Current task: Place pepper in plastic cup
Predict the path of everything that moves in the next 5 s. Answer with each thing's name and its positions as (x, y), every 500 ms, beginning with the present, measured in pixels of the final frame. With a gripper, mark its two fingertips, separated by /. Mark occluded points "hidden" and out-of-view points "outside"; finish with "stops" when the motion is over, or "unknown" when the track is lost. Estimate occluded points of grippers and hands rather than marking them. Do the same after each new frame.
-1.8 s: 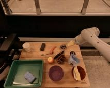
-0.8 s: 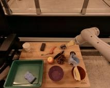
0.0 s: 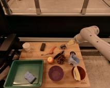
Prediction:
robot's right gripper: (78, 44)/(68, 47) (74, 42)/(65, 47) (69, 43)/(60, 47) (66, 44)/(55, 46) (66, 45)/(56, 46) (63, 46)/(54, 47) (63, 45)/(53, 47) (64, 45)/(55, 46) (63, 47)/(54, 47) (60, 48)/(52, 48) (59, 48)/(50, 49)

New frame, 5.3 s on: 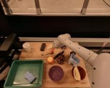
red chili pepper: (53, 50) (53, 50) (53, 50) (52, 50) (52, 50) (51, 50) (51, 48) (55, 47) (64, 49) (68, 50) (71, 50)
robot's right gripper: (58, 49)/(49, 49) (56, 50)/(47, 51) (55, 50)/(46, 51) (54, 51)/(46, 51) (53, 51)/(47, 52) (51, 52)/(49, 52) (51, 50)/(50, 50) (53, 48)/(53, 48) (61, 50)/(61, 50) (68, 52)/(68, 52) (69, 52)/(68, 52)

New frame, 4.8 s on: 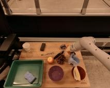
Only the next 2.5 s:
red chili pepper: (68, 50) (75, 52) (76, 56) (78, 59) (78, 61) (78, 61)
robot's right gripper: (68, 52)/(68, 52) (73, 53)/(72, 53) (79, 59)/(79, 59) (79, 61)/(78, 61) (79, 63)/(74, 62) (79, 62)/(74, 62)

